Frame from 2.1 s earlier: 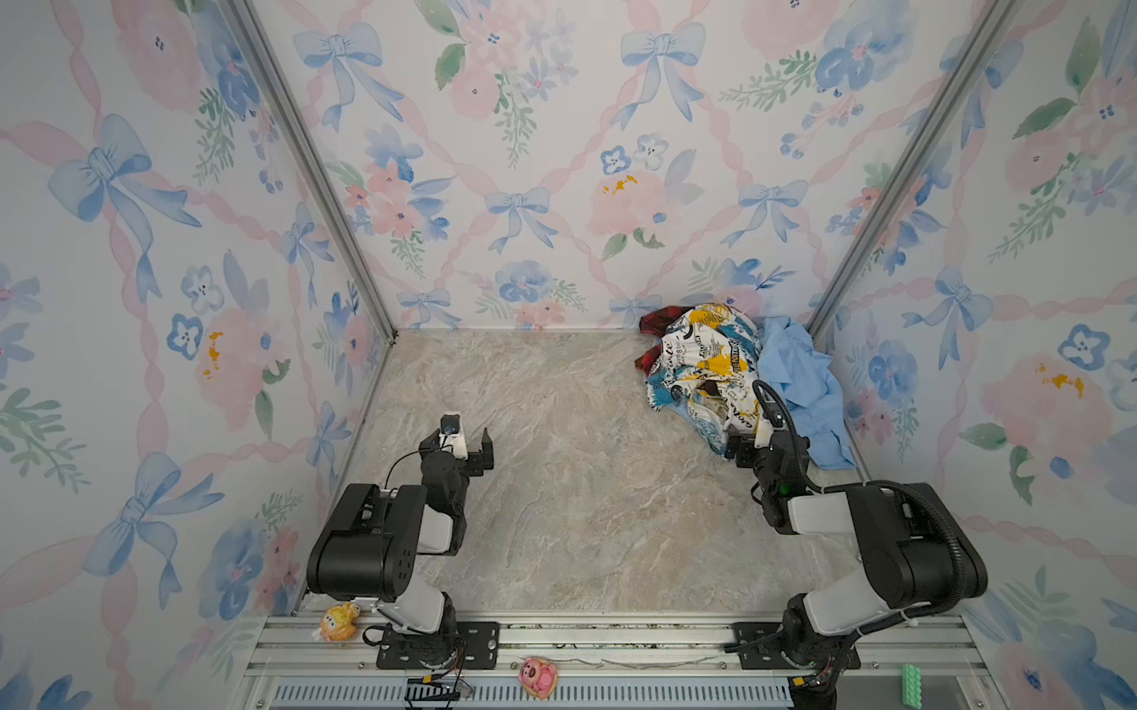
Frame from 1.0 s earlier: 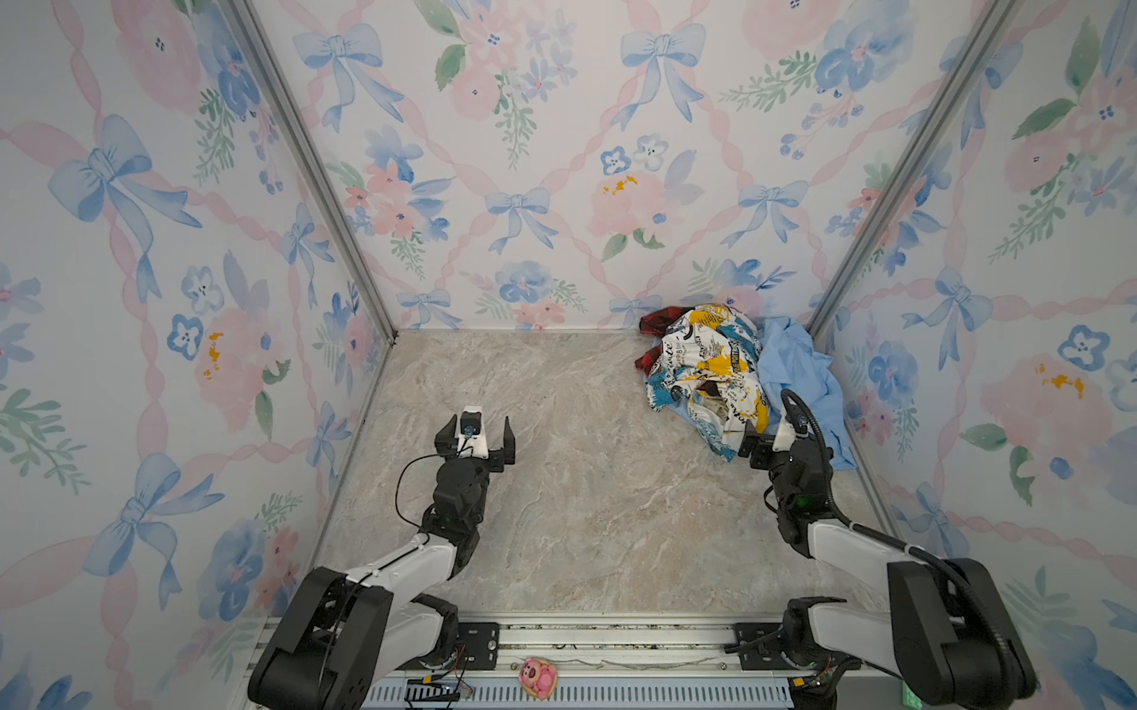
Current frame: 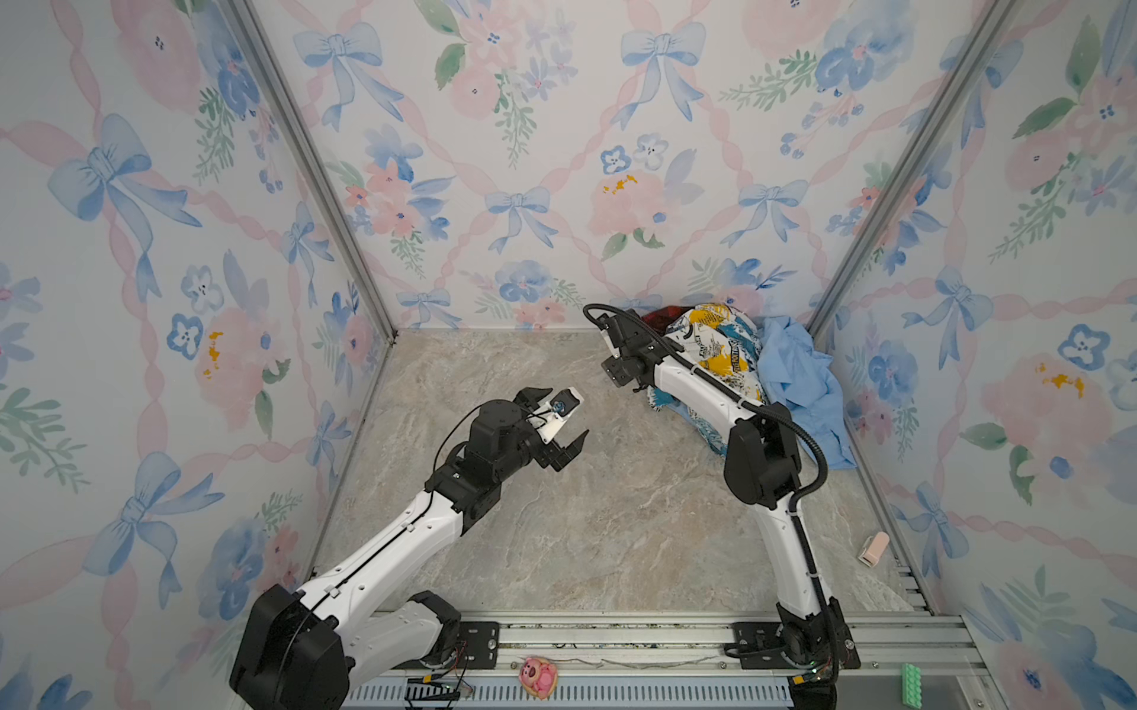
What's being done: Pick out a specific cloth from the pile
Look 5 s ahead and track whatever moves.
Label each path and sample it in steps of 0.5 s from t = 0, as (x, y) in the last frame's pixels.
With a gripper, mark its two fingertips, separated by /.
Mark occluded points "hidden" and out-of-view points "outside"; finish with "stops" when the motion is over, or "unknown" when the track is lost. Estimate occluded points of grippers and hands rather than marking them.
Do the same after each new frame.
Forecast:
red and black plaid shirt: (672, 339) (672, 339) (672, 339) (672, 336) (668, 302) (648, 273) (563, 426) (562, 430) (568, 428) (557, 400) (494, 301)
white, yellow and teal printed cloth: (711, 371) (711, 371) (711, 371) (710, 370) (721, 368) (749, 375) stops
robot's left gripper: (552, 393)/(586, 432) (534, 383)/(571, 418) (536, 383)/(572, 418) (536, 383)/(572, 419) (538, 384)/(574, 420) (536, 382)/(573, 418) (489, 387)/(538, 413) (496, 429)/(540, 444) (511, 439)/(534, 445) (499, 296)/(501, 296) (420, 105)/(423, 104)
robot's right gripper: (617, 366)/(642, 347) (635, 373)/(654, 359) (636, 369)/(653, 358) (644, 357)/(645, 357) (726, 221)/(728, 221) (649, 116)/(652, 116) (552, 331)/(553, 330) (598, 380)/(647, 364) (655, 479)/(703, 464) (653, 471)/(702, 458) (648, 472)/(697, 459)

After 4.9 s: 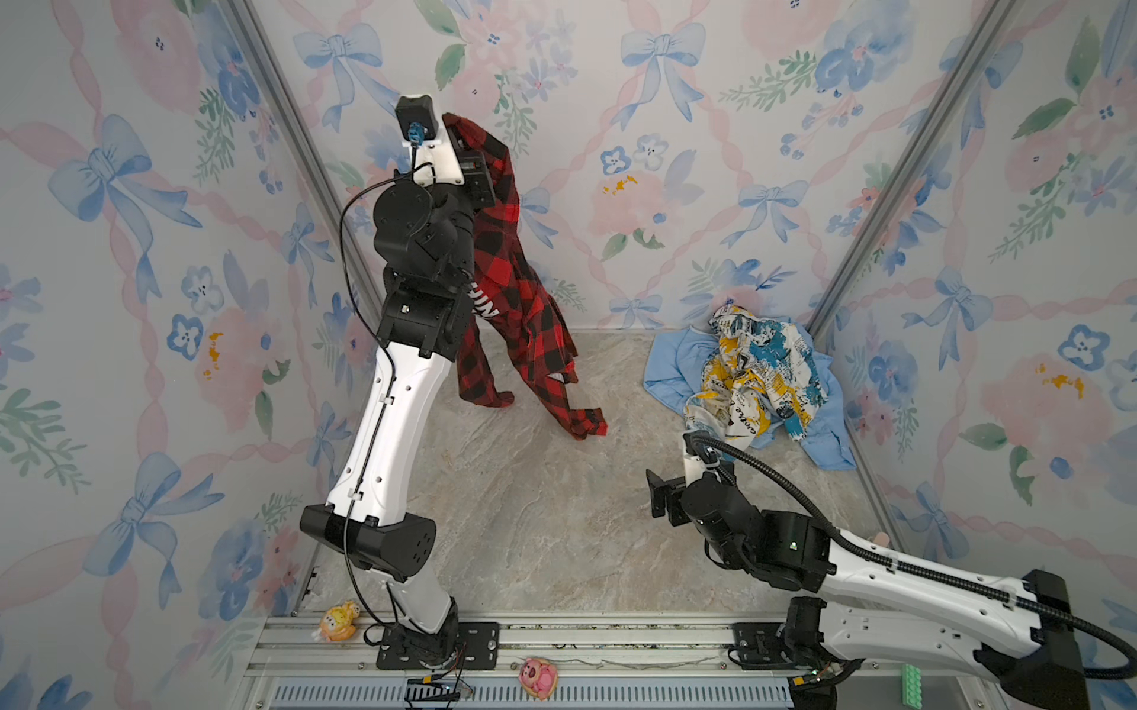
red and black plaid shirt: (506, 298) (426, 319) (491, 362) (470, 391) (483, 421) (483, 421) (485, 406) (485, 406) (483, 403) stops
robot's left gripper: (443, 119)/(445, 118) (352, 125)/(354, 124) (481, 216)/(483, 216) (372, 302)/(374, 302) (411, 370)/(412, 369) (474, 385)/(475, 385) (501, 367)/(502, 367) (481, 344)/(521, 354) (539, 446)/(572, 462) (557, 451)/(562, 453) (533, 372)/(535, 372)
robot's right gripper: (647, 472)/(697, 459) (641, 473)/(690, 458) (639, 473)/(687, 458) (631, 476)/(679, 461) (623, 484)/(669, 468) (632, 480)/(680, 465) (607, 494)/(651, 473) (607, 496)/(651, 475) (615, 496)/(660, 475) (632, 494)/(678, 477) (627, 499)/(672, 481)

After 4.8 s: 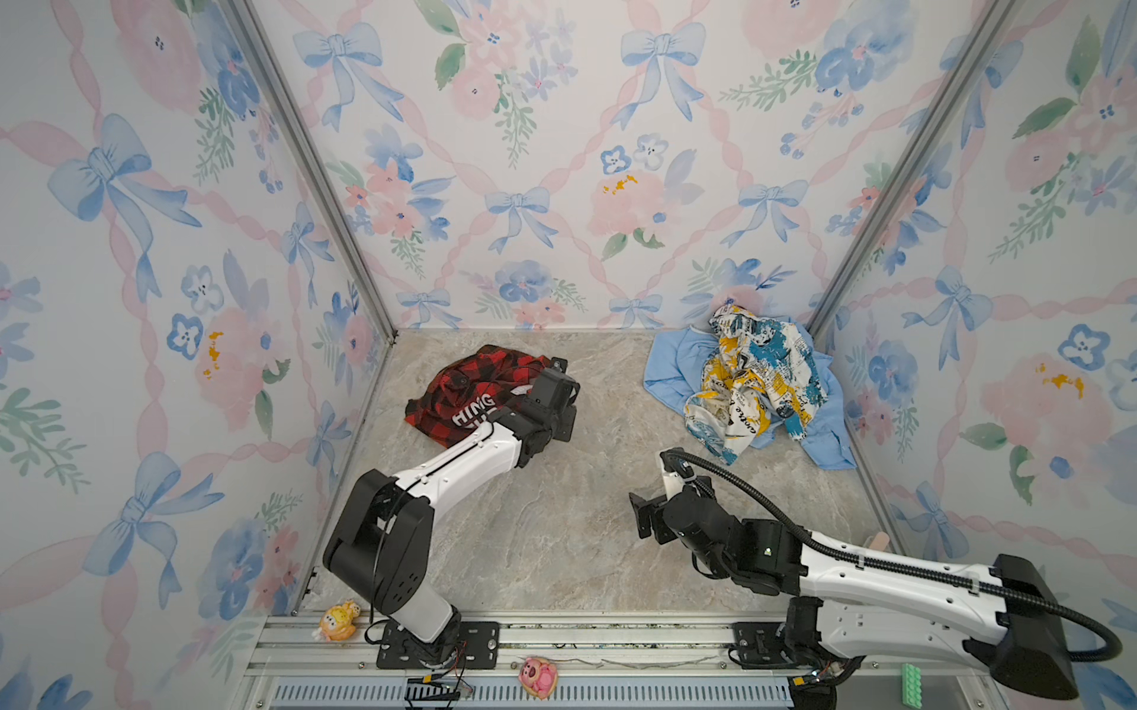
red and black plaid shirt: (480, 401) (481, 392) (481, 393) (482, 390) (487, 369) (487, 369) (487, 369) (487, 369) (488, 368) (496, 369) (494, 385)
robot's left gripper: (553, 412)/(555, 412) (486, 333)/(487, 333) (473, 380)/(474, 380) (474, 387)/(476, 387) (478, 360)/(485, 361) (518, 310)/(547, 320) (548, 340)/(570, 351) (542, 337)/(563, 348) (537, 349)/(543, 351) (526, 316)/(527, 316) (468, 379)/(469, 379)
robot's right gripper: (631, 495)/(677, 478) (625, 500)/(669, 482) (623, 500)/(667, 482) (621, 499)/(665, 481) (614, 499)/(659, 480) (615, 490)/(659, 472) (632, 482)/(677, 467) (633, 485)/(678, 470) (636, 487)/(680, 473) (622, 498)/(666, 481) (604, 505)/(647, 484)

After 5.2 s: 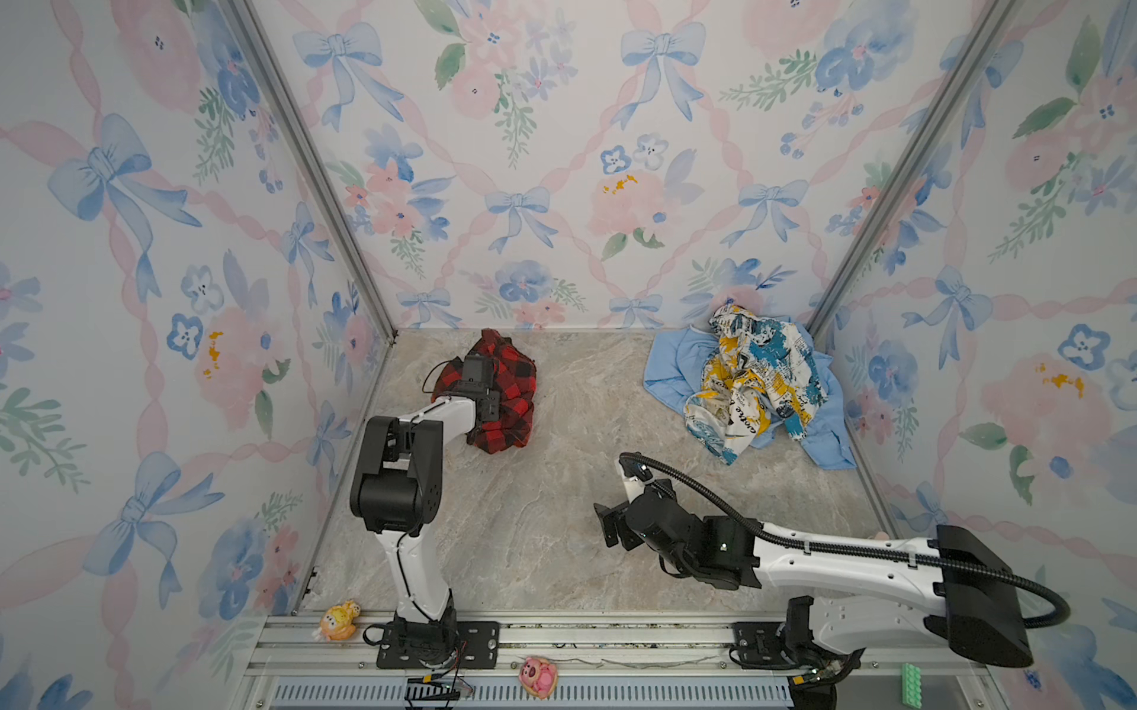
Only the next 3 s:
robot's left gripper: (474, 405)/(475, 405) (470, 384)/(479, 383) (441, 344)/(474, 340) (426, 455)/(474, 445) (421, 448)/(466, 438) (433, 437)/(478, 431) (434, 437)/(479, 431)
robot's right gripper: (596, 507)/(638, 485) (595, 505)/(639, 483) (611, 481)/(656, 464) (688, 460)/(735, 458) (753, 465)/(802, 473) (729, 432)/(774, 433) (737, 425)/(781, 429)

